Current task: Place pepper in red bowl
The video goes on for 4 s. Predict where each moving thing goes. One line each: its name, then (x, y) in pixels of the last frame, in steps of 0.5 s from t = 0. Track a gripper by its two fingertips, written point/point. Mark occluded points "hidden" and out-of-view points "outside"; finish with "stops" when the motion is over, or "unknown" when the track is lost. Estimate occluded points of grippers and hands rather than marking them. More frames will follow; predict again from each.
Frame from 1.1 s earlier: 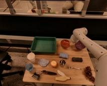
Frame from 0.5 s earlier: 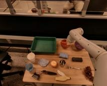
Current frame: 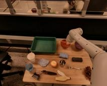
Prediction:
robot's right gripper: (67, 42)/(67, 41) (67, 41)/(67, 41) (66, 41)/(66, 40) (65, 41)/(65, 40) (66, 40)/(65, 40) (66, 40)/(65, 40) (65, 41)/(65, 39) (66, 44)/(64, 37) (66, 45)/(64, 35)

